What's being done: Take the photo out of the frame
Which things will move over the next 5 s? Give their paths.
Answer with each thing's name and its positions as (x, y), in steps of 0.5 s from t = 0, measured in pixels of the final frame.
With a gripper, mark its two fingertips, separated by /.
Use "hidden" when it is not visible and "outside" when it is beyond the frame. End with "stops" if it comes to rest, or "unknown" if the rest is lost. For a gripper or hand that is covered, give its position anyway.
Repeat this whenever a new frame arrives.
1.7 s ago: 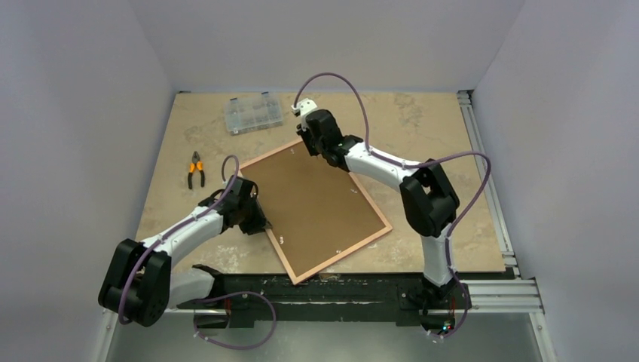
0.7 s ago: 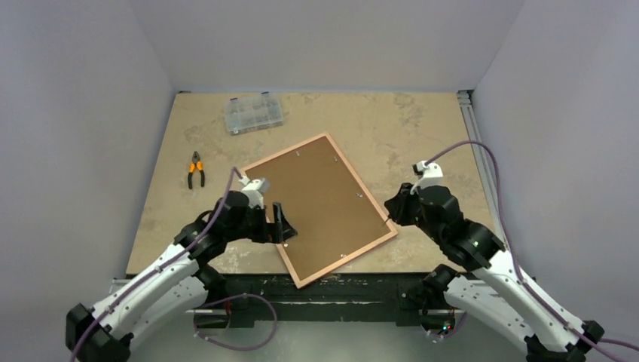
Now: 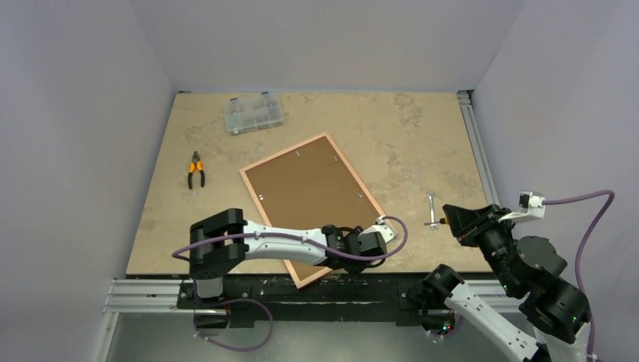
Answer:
pink picture frame: (316, 204) (316, 202) (326, 187) stops
brown backing board: (316, 204) (316, 202) (326, 187) stops
orange-handled screwdriver: (445, 221) (452, 230) (452, 226) (412, 215) hidden hidden hidden hidden hidden hidden hidden
robot's left gripper: (348, 252)/(357, 264) (356, 249)/(358, 252) (379, 208)/(392, 212) (338, 202)/(358, 206) (305, 207)/(320, 206) (304, 213)/(317, 212) stops
robot's right gripper: (446, 204)/(449, 204) (454, 214)/(457, 215) (460, 211)/(463, 212) (402, 207)/(406, 208) (369, 198)/(373, 198) (364, 199)/(367, 199) (371, 200)/(375, 200) (375, 197)/(379, 197) (376, 194)/(380, 194) (380, 190)/(383, 191) (384, 188)/(387, 189)

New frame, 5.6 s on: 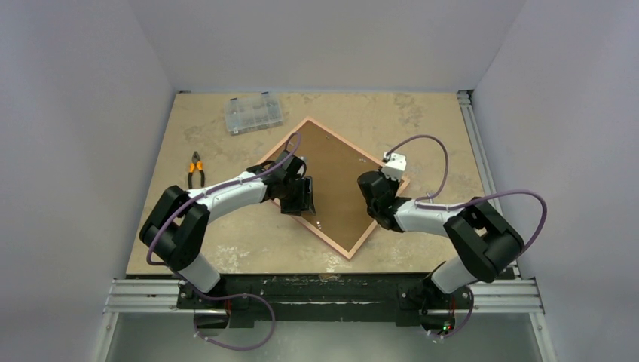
orange-handled screwdriver: hidden hidden (351, 204) (345, 212) (338, 224) (335, 230) (336, 231) (338, 229) hidden hidden hidden
robot's left gripper: (301, 214)/(314, 213) (299, 211)/(321, 210) (329, 218)/(343, 223) (347, 226)/(348, 226) (332, 237)/(333, 238) (328, 248)/(328, 248) (328, 250)/(329, 251) (300, 219)/(313, 218) (297, 212)/(309, 207) (298, 212)/(306, 209) (297, 212)/(303, 210)
robot's right gripper: (384, 180)/(387, 181) (358, 156)/(362, 156) (338, 187)/(340, 188) (334, 195)/(336, 197) (337, 211)/(352, 206) (333, 234)/(336, 230) (330, 235)/(331, 234) (353, 214)/(357, 213) (376, 206)/(380, 206) (372, 206)/(377, 205) (374, 211)/(378, 211)

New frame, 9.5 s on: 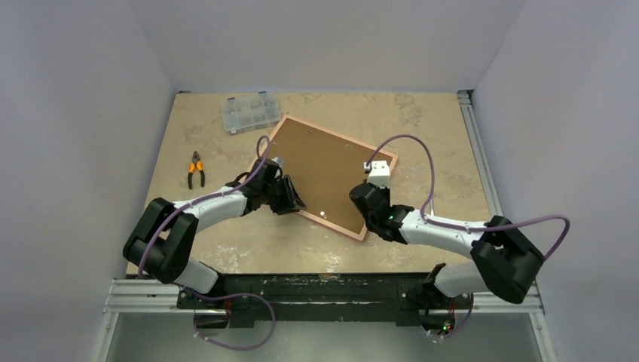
robot's left gripper: (298, 209)/(304, 207) (298, 209)/(304, 207) (299, 209)/(304, 207) (298, 210)/(308, 206) (290, 211)/(306, 207) (294, 214)/(309, 212) (293, 218)/(308, 216) stops
robot's right gripper: (374, 193)/(378, 193) (374, 191)/(378, 191) (370, 194)/(375, 194) (373, 187)/(378, 188) (437, 169)/(440, 172) (449, 187)/(449, 190) (446, 195)/(445, 198) (445, 197)/(444, 202) (447, 198)/(444, 207) (448, 191)/(444, 209) (443, 179)/(457, 198)

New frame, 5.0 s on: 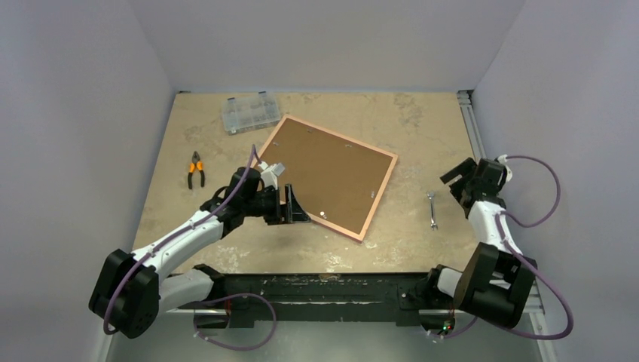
pink picture frame: (323, 174) (323, 174) (323, 174) (323, 174) (324, 174) (329, 177) (330, 180) (331, 182) (331, 186) (330, 188) (346, 186)
brown backing board: (323, 174) (323, 174) (323, 174) (323, 174) (324, 174) (329, 177) (330, 180) (331, 182) (331, 186) (330, 188) (346, 186)
robot's left gripper: (295, 220)/(309, 219) (295, 222)/(309, 221) (295, 223)/(309, 222) (283, 215)/(299, 214) (267, 229)/(284, 213) (282, 232)/(295, 209) (291, 209)/(300, 191) (292, 194)/(296, 190) (288, 200)/(292, 195) (287, 203)/(291, 198) (275, 198)/(286, 180)
robot's right gripper: (444, 178)/(460, 197) (462, 177)/(483, 195) (464, 177)/(486, 195) (351, 173)/(378, 167) (329, 231)/(341, 217) (329, 230)/(331, 229) (325, 230)/(326, 229) (321, 228)/(326, 223) (298, 225)/(320, 211) (315, 221)/(327, 211) (333, 215)/(337, 210)

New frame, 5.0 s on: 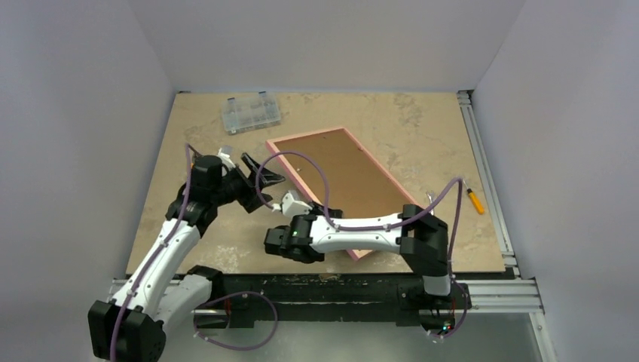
pink picture frame: (347, 186) (366, 156) (377, 133) (380, 115) (341, 124) (374, 133) (385, 138) (388, 139) (391, 137) (381, 135) (356, 134)
brown backing board: (347, 186) (367, 156) (378, 133) hidden hidden hidden hidden hidden hidden (391, 144) (391, 144)
white-bordered photo: hidden hidden hidden hidden (339, 125) (373, 134) (384, 139) (387, 142) stops
robot's left gripper: (272, 196)/(284, 178) (252, 184)/(269, 171) (255, 189)/(272, 176) (258, 189)/(275, 177) (259, 191)/(276, 179) (264, 192)/(280, 180) (269, 196)/(285, 185) (270, 197)/(286, 185) (272, 198)/(288, 187) (273, 198)/(288, 188) (267, 196)/(285, 187)
robot's right gripper: (336, 213)/(340, 209) (363, 176)/(369, 172) (357, 134)/(365, 132) (368, 100)/(376, 103) (367, 118)/(371, 122) (417, 138)/(420, 141) (425, 141)/(429, 143) (425, 152)/(430, 155) (432, 152)/(437, 155) (422, 146)/(428, 147) (377, 142)/(384, 142)

